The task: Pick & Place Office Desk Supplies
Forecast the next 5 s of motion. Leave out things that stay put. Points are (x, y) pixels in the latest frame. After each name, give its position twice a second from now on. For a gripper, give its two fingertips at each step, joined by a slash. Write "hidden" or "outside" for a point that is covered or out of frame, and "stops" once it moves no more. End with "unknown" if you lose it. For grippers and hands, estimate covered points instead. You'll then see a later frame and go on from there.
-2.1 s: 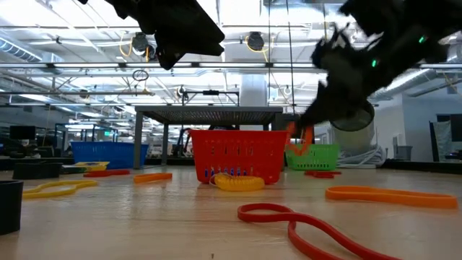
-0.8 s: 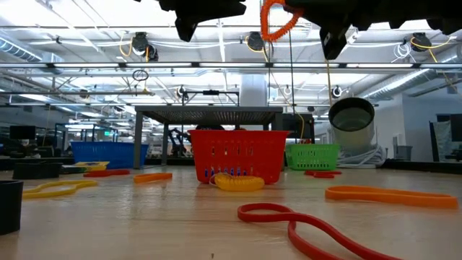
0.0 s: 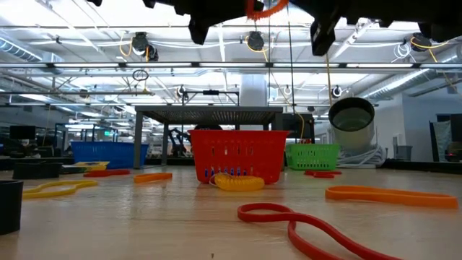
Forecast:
orange spiral coil keychain: (267, 1) (260, 3) (253, 4) (241, 5) (233, 13) (224, 24) hidden hidden hidden hidden hidden
robot's left gripper: (261, 6)/outside (261, 3)/outside (260, 4)/(261, 2) (253, 5)/(254, 3) (231, 11)/(231, 8) (231, 30)/(232, 26) (229, 36)/(234, 20) outside outside outside outside
robot's right gripper: outside outside outside outside/(263, 4) outside/(282, 2) outside/(282, 5) outside/(282, 5) outside outside/(346, 15) outside/(347, 19) outside

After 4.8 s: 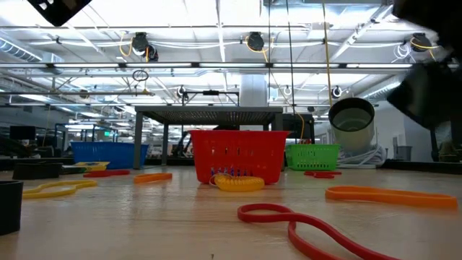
robot's right gripper: outside/(437, 137) outside outside outside outside outside outside outside outside outside outside

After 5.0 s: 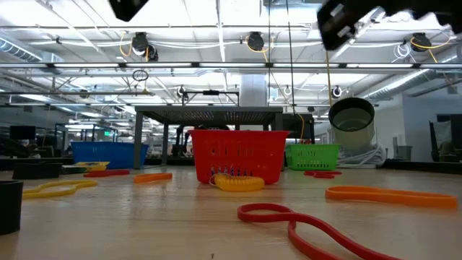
orange spiral coil keychain: hidden (271, 1) (249, 10) (248, 16) (248, 22) (242, 43) (234, 75) hidden hidden hidden hidden
robot's left gripper: outside outside outside (244, 19)/outside (249, 7)/(249, 4) (241, 37)/(242, 35) (237, 59)/(241, 51) (235, 64)/(244, 47) (248, 36)/(252, 16) (250, 39)/(253, 22) (250, 44)/(254, 28)
robot's right gripper: outside outside (246, 9)/(246, 9) (245, 4)/(245, 4) (246, 4)/(246, 6) outside/(246, 3) outside/(246, 6) outside outside (334, 69)/(330, 75) (343, 117)/(342, 122)

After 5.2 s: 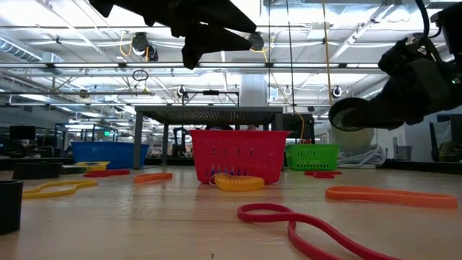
red rubber band: (322, 174) (322, 174) (322, 174) (321, 174) (320, 174) (317, 172) (305, 144) (317, 88) (310, 65) (296, 52) (297, 78)
robot's left gripper: (250, 43)/(254, 27) (250, 44)/(254, 27) (250, 44)/(254, 28) (250, 45)/(253, 29) (250, 45)/(254, 28) (249, 45)/(253, 28) (248, 49)/(252, 32) (248, 49)/(252, 32) (248, 49)/(252, 32) (252, 33)/(255, 15) (255, 24)/(258, 5)
robot's right gripper: (345, 123)/(344, 127) (350, 137)/(348, 139) (349, 168)/(348, 165) (343, 177)/(345, 174) (334, 183)/(336, 181) (327, 188)/(327, 188) (314, 142)/(314, 142) (318, 55)/(318, 55) (302, 13)/(302, 13) (291, 6)/(291, 6) (287, 4)/(287, 4)

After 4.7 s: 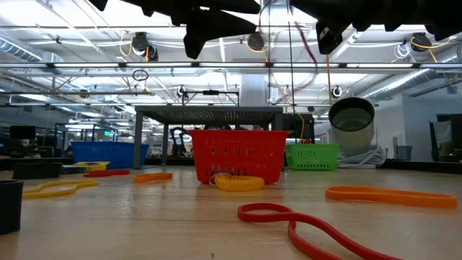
red rubber band: (290, 47) (301, 99) (311, 151) (318, 183) (318, 183) (315, 180) (310, 177) (317, 127) (311, 38) (289, 24) (276, 15)
robot's left gripper: (254, 25)/(258, 6) (255, 24)/(258, 5) (254, 24)/(256, 4) (254, 25)/(256, 5) (253, 26)/(256, 6) (253, 26)/(256, 6) (253, 26)/(256, 6) (253, 29)/(256, 9) (254, 34)/(258, 17) (258, 24)/(262, 5) (259, 17)/outside
robot's right gripper: (289, 4)/(289, 4) (288, 8)/(288, 8) (322, 112)/(317, 116) (346, 122)/(329, 131) (341, 173)/(322, 175) (333, 216)/(320, 211) (333, 218)/(333, 218) (324, 128)/(324, 128) (310, 32)/(310, 32) (281, 13)/(281, 13) (271, 10)/(271, 11)

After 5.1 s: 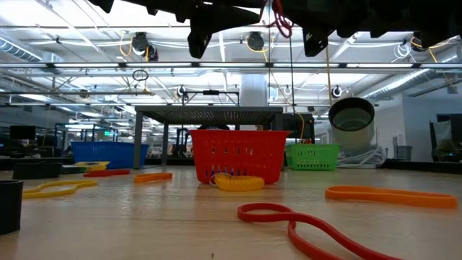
red rubber band: (276, 14) (271, 17) (263, 33) (262, 46) (244, 44) (174, 51) (129, 61) (117, 75) (114, 84) (103, 92) hidden
robot's left gripper: (259, 15)/(261, 2) (258, 15)/(258, 15) (258, 17)/(258, 16) (255, 26)/(255, 26) (247, 25)/(247, 24) (182, 28)/(182, 28) (132, 42)/(133, 42) (121, 56)/(122, 56) (114, 63)/(115, 63) (102, 68)/(110, 68) (106, 73)/(117, 68)
robot's right gripper: (271, 11)/(271, 11) (271, 12)/(271, 12) (275, 4)/(266, 26) (283, 16)/(272, 46) outside/(308, 22) outside outside/(317, 0) outside/(316, 4) outside/(312, 8) stops

